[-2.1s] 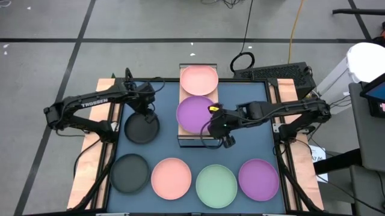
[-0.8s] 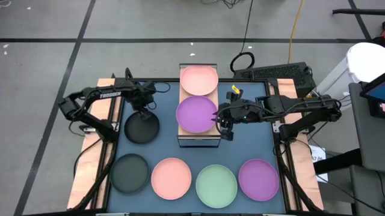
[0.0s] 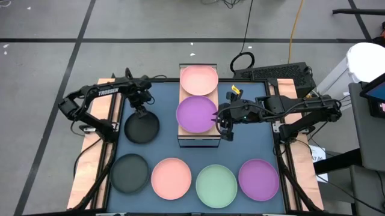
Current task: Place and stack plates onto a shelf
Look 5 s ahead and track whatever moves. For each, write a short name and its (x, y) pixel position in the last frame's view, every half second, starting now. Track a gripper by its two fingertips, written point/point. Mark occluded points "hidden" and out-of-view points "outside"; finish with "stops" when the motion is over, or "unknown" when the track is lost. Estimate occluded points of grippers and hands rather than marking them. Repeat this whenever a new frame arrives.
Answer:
black plate: (142, 127) (143, 126) (146, 121) (146, 113) (146, 104) (151, 90) (160, 68) (177, 56) (194, 60) (200, 67) (200, 73)
robot's left gripper: (139, 108)/(141, 113) (138, 112)/(139, 115) (138, 109)/(138, 109) (140, 97)/(140, 97) (135, 90)/(135, 91) (134, 80)/(135, 80) (137, 67)/(137, 67) (159, 56)/(159, 56) (177, 65)/(177, 65) (182, 70)/(183, 70) (180, 75)/(181, 75)
robot's right gripper: (212, 120)/(213, 115) (212, 120)/(212, 115) (212, 119)/(212, 115) (216, 118)/(217, 114) (225, 117)/(225, 113) (232, 125)/(233, 121) (235, 131)/(235, 127) stops

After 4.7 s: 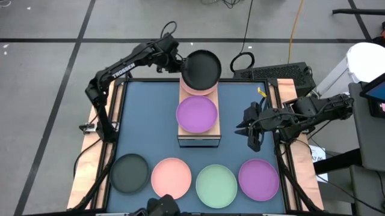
black plate: (201, 70) (199, 76) (199, 80) stops
purple plate: (259, 179) (259, 179) (259, 179) (259, 179) (259, 179) (259, 179) (259, 179) (259, 179) (259, 179) (251, 184) (250, 185)
robot's left gripper: (182, 71)/(183, 71) (180, 76)/(181, 76) (179, 76)/(183, 76) (178, 72)/(182, 73) (176, 87)/(179, 91) (170, 102)/(173, 107) (168, 110)/(170, 116) (168, 116)/(170, 122) (170, 126)/(172, 132) (169, 143)/(171, 149) (166, 149)/(168, 154)
robot's right gripper: (235, 131)/(236, 127) (236, 131)/(236, 127) (236, 131)/(236, 127) (242, 139)/(242, 135) (244, 163)/(243, 160) (244, 170)/(242, 165) (249, 166)/(246, 161) (250, 164)/(248, 158) (249, 162)/(249, 161) stops

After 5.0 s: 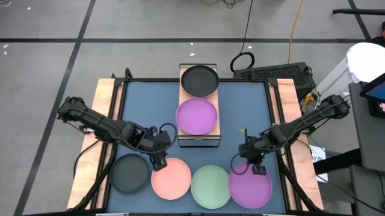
purple plate: (250, 185) (237, 172) (223, 158) (212, 138) (205, 109) (198, 79) (197, 72) (198, 71) (201, 74) (201, 78) (201, 80)
robot's left gripper: (166, 149)/(168, 154) (164, 155)/(166, 162) (165, 155)/(167, 163) (162, 154)/(164, 162) (165, 154)/(167, 162) (165, 154)/(167, 162) (166, 153)/(168, 161) stops
robot's right gripper: (247, 164)/(247, 164) (242, 164)/(242, 164) (233, 151)/(233, 151) (224, 124)/(224, 124) (219, 94)/(219, 94) (215, 76)/(215, 76) (214, 72)/(214, 72) (215, 73)/(215, 73) (219, 74)/(219, 74) (218, 76)/(219, 77) (218, 72)/(221, 73)

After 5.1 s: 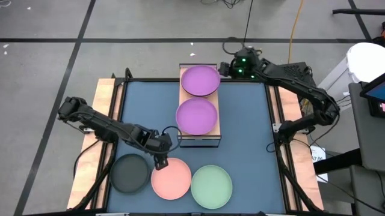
pink plate: (171, 178) (171, 178) (171, 178) (171, 178) (170, 179) (170, 180) (177, 168) (186, 148) (192, 120) (194, 107) (198, 108)
robot's left gripper: (165, 150)/(167, 157) (162, 154)/(163, 162) (163, 157)/(163, 164) (162, 159)/(163, 162) (164, 161)/(164, 161) (166, 160)/(166, 161) (172, 153)/(172, 153) (177, 128)/(177, 128) (178, 104)/(179, 104) (178, 98)/(178, 98) (180, 100)/(180, 100)
robot's right gripper: (219, 70)/(223, 71) (233, 71)/(237, 71) (236, 81)/(239, 80) (235, 83)/(238, 82) (235, 83)/(238, 82) (235, 83)/(238, 82) (236, 84)/(238, 82) (236, 93)/(239, 91) (237, 106)/(240, 103) (237, 108)/(240, 105) (238, 113)/(241, 109)

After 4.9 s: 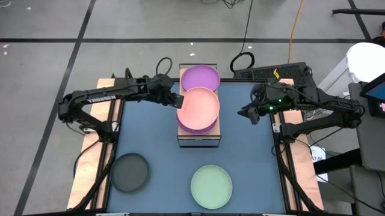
robot's left gripper: (180, 100)/(180, 101) (179, 102)/(179, 102) (180, 105)/(181, 105) (179, 104)/(182, 105) (171, 105)/(175, 106) (162, 115)/(165, 117) (153, 127)/(156, 131) (149, 137)/(150, 141) (147, 138)/(148, 143) (144, 139)/(144, 143) (143, 140)/(142, 146)
robot's right gripper: (238, 113)/(241, 109) (238, 113)/(241, 109) (238, 112)/(241, 108) (238, 116)/(241, 112) (226, 145)/(228, 144) (226, 160)/(230, 159) (224, 169)/(229, 167) (225, 175)/(230, 172) (224, 175)/(227, 174) stops

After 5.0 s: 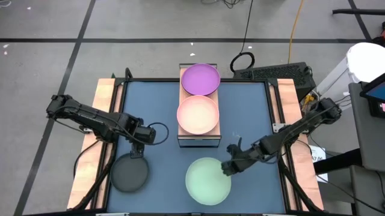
light green plate: (208, 181) (211, 161) (209, 148) (207, 116) (204, 84) (200, 73) (201, 73) (201, 75) (201, 78) stops
robot's left gripper: (143, 140)/(142, 146) (144, 137)/(144, 147) (147, 138)/(146, 148) (146, 139)/(146, 149) (146, 139)/(145, 148) (143, 138)/(142, 148) (142, 139)/(142, 149) (139, 140)/(138, 150) (140, 143)/(139, 152) (142, 145)/(138, 155) (146, 148)/(143, 158)
robot's right gripper: (224, 173)/(224, 173) (228, 154)/(228, 154) (227, 139)/(227, 139) (223, 114)/(223, 114) (225, 85)/(225, 85) (214, 74)/(214, 74) (217, 76)/(217, 76) (218, 76)/(218, 76) (217, 73)/(220, 74) (224, 75)/(226, 75) (221, 91)/(224, 89)

